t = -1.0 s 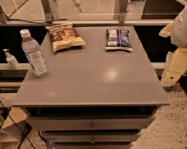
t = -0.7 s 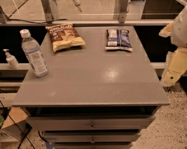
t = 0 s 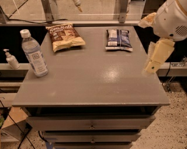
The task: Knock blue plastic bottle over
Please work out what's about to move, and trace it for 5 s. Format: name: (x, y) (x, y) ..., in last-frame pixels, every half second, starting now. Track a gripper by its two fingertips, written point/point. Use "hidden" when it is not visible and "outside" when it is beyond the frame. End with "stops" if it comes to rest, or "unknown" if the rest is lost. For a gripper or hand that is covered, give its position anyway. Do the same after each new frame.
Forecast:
robot gripper: (146, 74)/(139, 25) (142, 73)/(136, 24) (135, 71)/(131, 24) (110, 70)/(106, 25) (86, 69)/(82, 26) (86, 69)/(82, 26) (76, 70)/(71, 28) (59, 70)/(52, 31) (45, 69)/(38, 32) (34, 63)/(30, 36) (23, 58)/(22, 39)

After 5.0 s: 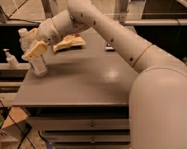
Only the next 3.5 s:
clear plastic water bottle: (33, 54) (35, 54) (48, 52) (64, 48) (75, 47) (83, 49) (83, 53) (81, 57)
robot gripper: (23, 58)/(22, 39) (25, 57)/(24, 39) (38, 55)/(38, 38) (54, 52)/(54, 35) (66, 52)/(65, 36) (76, 54)/(74, 39) (78, 59)/(76, 44) (79, 63)/(75, 48)

